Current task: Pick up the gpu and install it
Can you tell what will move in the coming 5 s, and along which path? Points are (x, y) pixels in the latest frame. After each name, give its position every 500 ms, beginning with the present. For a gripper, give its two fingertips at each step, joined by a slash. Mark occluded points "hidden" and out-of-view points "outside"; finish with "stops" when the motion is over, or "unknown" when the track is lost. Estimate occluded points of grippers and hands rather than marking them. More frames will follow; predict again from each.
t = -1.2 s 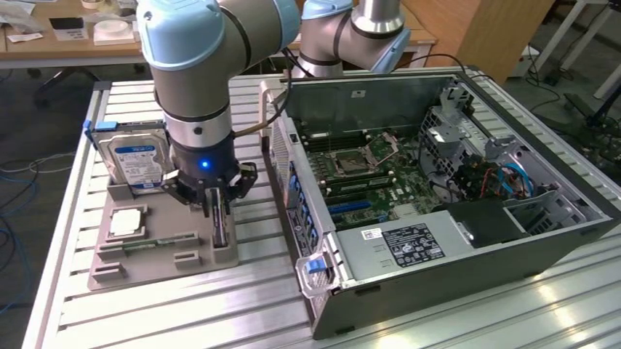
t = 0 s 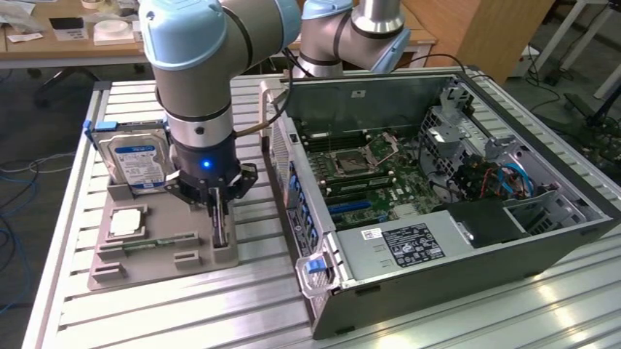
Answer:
graphics card: (217, 210) (217, 209) (217, 208) (217, 207) (216, 206) (216, 203) (215, 201) (215, 199) (213, 195) (213, 190) (212, 184)
gripper: (225, 212)/(213, 214) (224, 212)/(213, 214) (224, 212)/(213, 214) (224, 211)/(213, 212) (224, 208)/(212, 209) (223, 204)/(212, 206) (223, 202)/(211, 204) (223, 200)/(211, 201) (222, 196)/(210, 198) (221, 191)/(209, 192) (220, 185)/(208, 186)

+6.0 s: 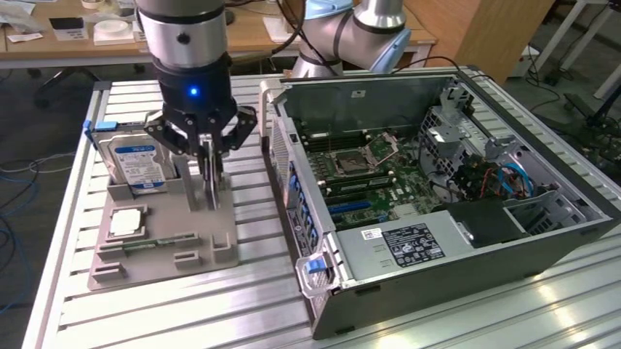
graphics card: (209, 170) (207, 160) (206, 150) (206, 138) (205, 127) (204, 116) (204, 105) (213, 104) (223, 103) (232, 102) (240, 101)
gripper: (218, 170)/(205, 171) (217, 161)/(204, 162) (216, 152)/(202, 153) (214, 141)/(200, 142) (210, 109)/(194, 110) (210, 109)/(194, 110) (214, 109)/(198, 110) (223, 108)/(207, 109) (231, 108)/(216, 108) (238, 107)/(223, 108) (246, 106)/(231, 107)

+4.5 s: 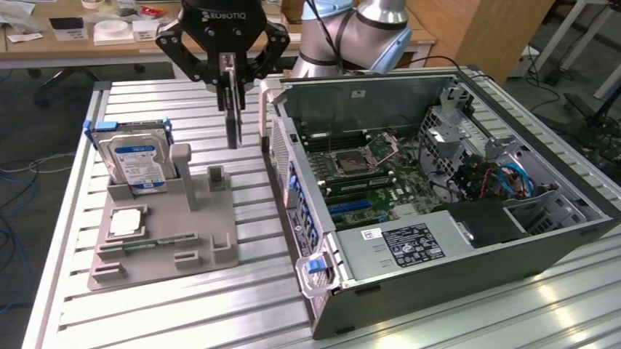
graphics card: (232, 102) (240, 101) (247, 101) (254, 101) (259, 100) (265, 99) (271, 99) (278, 98) (285, 98) (292, 98) (299, 98)
gripper: (238, 107)/(223, 108) (246, 106)/(231, 107) (252, 106)/(237, 107) (257, 106)/(243, 106) (262, 105)/(248, 106) (267, 105)/(253, 106) (273, 104)/(259, 105) (279, 104)/(265, 105) (286, 103)/(272, 104) (292, 103)/(278, 104) (298, 102)/(285, 103)

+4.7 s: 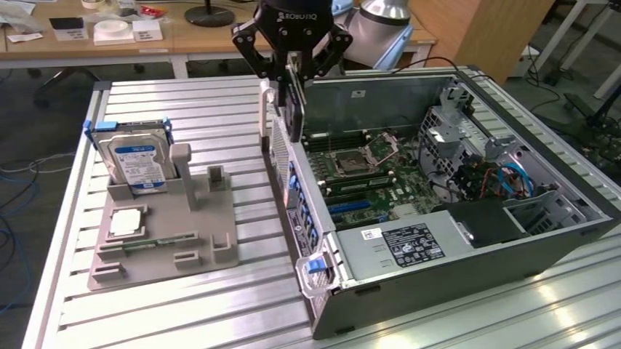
graphics card: (295, 98) (302, 98) (309, 98) (316, 98) (324, 97) (332, 96) (339, 96) (347, 96) (353, 95) (361, 95) (370, 94)
gripper: (295, 103)/(281, 103) (301, 102)/(287, 103) (308, 102)/(294, 102) (314, 101)/(301, 102) (322, 101)/(309, 101) (329, 100)/(316, 101) (336, 99)/(324, 100) (343, 99)/(331, 100) (349, 99)/(336, 99) (355, 98)/(343, 99) (363, 98)/(351, 98)

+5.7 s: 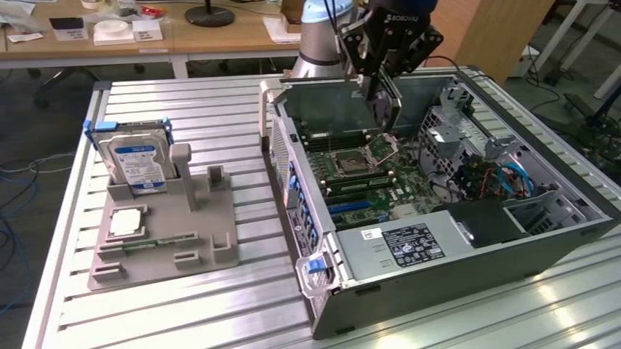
graphics card: (382, 94) (387, 94) (392, 94) (396, 94) stops
gripper: (376, 97)/(364, 97) (384, 96)/(373, 97) (392, 96)/(381, 96) (396, 95)/(385, 96) stops

